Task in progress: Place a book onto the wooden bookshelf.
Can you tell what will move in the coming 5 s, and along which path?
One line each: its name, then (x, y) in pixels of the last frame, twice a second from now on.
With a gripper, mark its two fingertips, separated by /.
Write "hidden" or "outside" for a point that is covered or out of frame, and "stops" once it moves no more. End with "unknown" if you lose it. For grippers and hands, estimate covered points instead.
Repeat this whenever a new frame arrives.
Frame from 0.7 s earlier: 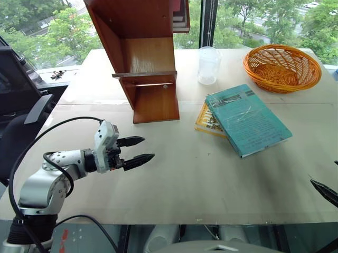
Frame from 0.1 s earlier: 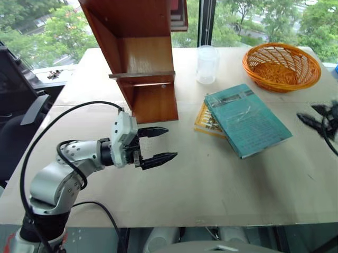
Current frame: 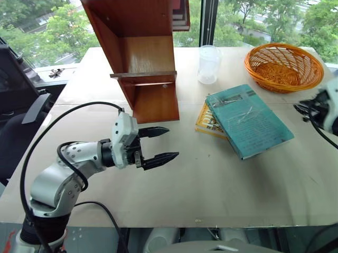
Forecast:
teal book: (247, 119) (239, 121) (234, 123) (234, 123) (234, 123) (236, 98) (238, 73) (232, 41) (187, 37) (158, 57) (155, 62)
left gripper: (170, 130)/(179, 153) (167, 133)/(179, 155) (175, 138)/(184, 152) (196, 143)/(200, 139) (216, 137)/(223, 126) (206, 118)/(212, 113) (196, 99)/(201, 100) (182, 69)/(186, 73) (165, 51)/(169, 54) (156, 60)/(161, 65) (154, 77)/(160, 84)
right gripper: (299, 102)/(293, 105) (270, 104)/(266, 108) (267, 113)/(260, 125) (297, 131)/(280, 158) (297, 144)/(277, 170) (298, 131)/(277, 153) (299, 117)/(277, 137) (298, 102)/(275, 119) (287, 84)/(266, 106) (276, 68)/(255, 97) (280, 78)/(259, 107)

